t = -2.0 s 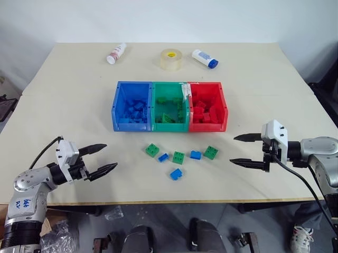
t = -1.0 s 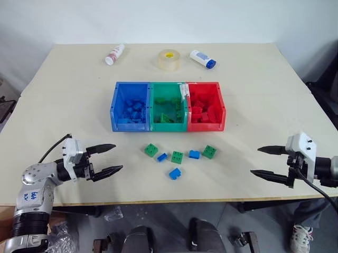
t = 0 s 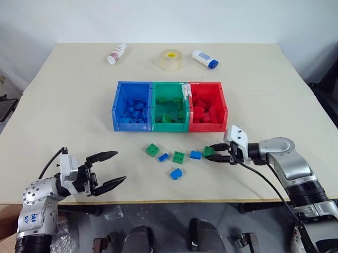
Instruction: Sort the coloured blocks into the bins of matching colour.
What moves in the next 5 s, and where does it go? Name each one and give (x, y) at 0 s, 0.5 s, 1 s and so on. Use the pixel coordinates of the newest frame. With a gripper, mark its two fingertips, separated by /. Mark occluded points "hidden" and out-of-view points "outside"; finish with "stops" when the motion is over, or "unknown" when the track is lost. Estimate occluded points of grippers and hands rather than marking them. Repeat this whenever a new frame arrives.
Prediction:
green square block: (209, 152) (179, 112) (168, 102) (170, 103) (170, 103) (168, 102) hidden hidden (164, 102) (166, 103) (169, 103)
blue block: (196, 155) (193, 155) (193, 155) (195, 155) (195, 155) (193, 155) (169, 136) (145, 117) (132, 106) (135, 106) (137, 106)
left gripper: (118, 152)/(127, 177) (122, 145)/(129, 169) (124, 143)/(131, 167) (116, 143)/(123, 166) (118, 142)/(125, 165) (119, 147)/(127, 170) (121, 145)/(129, 168) (123, 142)/(131, 166) (124, 142)/(132, 166) (124, 145)/(131, 169) (124, 148)/(130, 172)
right gripper: (209, 147)/(205, 157) (180, 106)/(175, 117) (179, 98)/(173, 120) (228, 144)/(226, 168) (208, 144)/(205, 167) (190, 151)/(188, 159) (175, 131)/(171, 145) (159, 112)/(153, 132) (165, 117)/(161, 141) (168, 137)/(168, 162) (171, 157)/(175, 182)

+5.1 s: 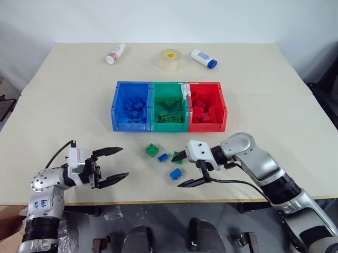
blue block: (138, 106) (137, 106) (135, 106) (130, 106) (135, 106) (139, 105) (138, 105) (138, 105) (136, 105) (136, 105) (140, 105)
blue block: (176, 174) (170, 167) (146, 129) (123, 108) (125, 109) (128, 109) (128, 109) (127, 109) (125, 109) (125, 109) (129, 109)
green square block: (178, 158) (177, 157) (176, 157) (173, 157) (176, 157) (178, 157) (177, 157) (174, 139) (166, 103) (171, 109) (174, 109)
left gripper: (124, 149)/(129, 173) (123, 149)/(130, 174) (123, 146)/(131, 169) (125, 142)/(133, 166) (125, 144)/(132, 168) (125, 145)/(132, 170) (127, 145)/(133, 170) (127, 145)/(133, 170) (127, 144)/(133, 169) (119, 152)/(126, 177) (105, 170)/(115, 198)
right gripper: (171, 161)/(177, 186) (166, 162)/(167, 172) (146, 118)/(143, 130) (135, 89)/(127, 108) (177, 119)/(172, 140) (220, 149)/(218, 172) (186, 150)/(185, 169) (172, 131)/(169, 144) (170, 98)/(165, 113) (190, 123)/(188, 146) (207, 141)/(210, 166)

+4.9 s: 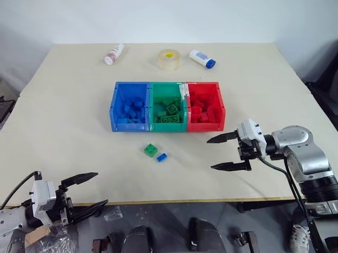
green square block: (151, 150) hidden hidden hidden (157, 150) hidden (165, 105) stops
left gripper: (98, 173)/(108, 200) (127, 163)/(134, 183) (154, 155)/(157, 165) (171, 150)/(173, 154) (171, 137)/(173, 141) (177, 102)/(180, 109) (176, 85)/(189, 107) (129, 137)/(133, 162) (127, 137)/(130, 164) (162, 148)/(162, 170) (170, 154)/(170, 165)
right gripper: (206, 142)/(210, 167) (208, 141)/(210, 166) (210, 141)/(209, 166) (211, 140)/(209, 165) (212, 139)/(209, 163) (212, 137)/(208, 162) (215, 138)/(210, 163) (215, 139)/(213, 163) (214, 138)/(213, 163) (216, 142)/(215, 167) (220, 144)/(217, 169)

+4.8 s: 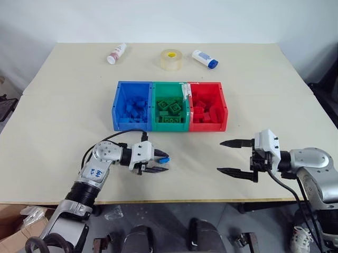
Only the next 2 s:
small narrow blue block: (164, 160) (164, 153) (141, 116) (135, 111) (134, 112)
left gripper: (169, 156)/(169, 169) (170, 151)/(170, 158) (145, 112)/(150, 119) (128, 96)/(140, 112) (124, 93)/(138, 112)
right gripper: (220, 144)/(217, 169) (220, 144)/(217, 169) (221, 141)/(217, 166) (223, 136)/(219, 160) (222, 135)/(219, 159)

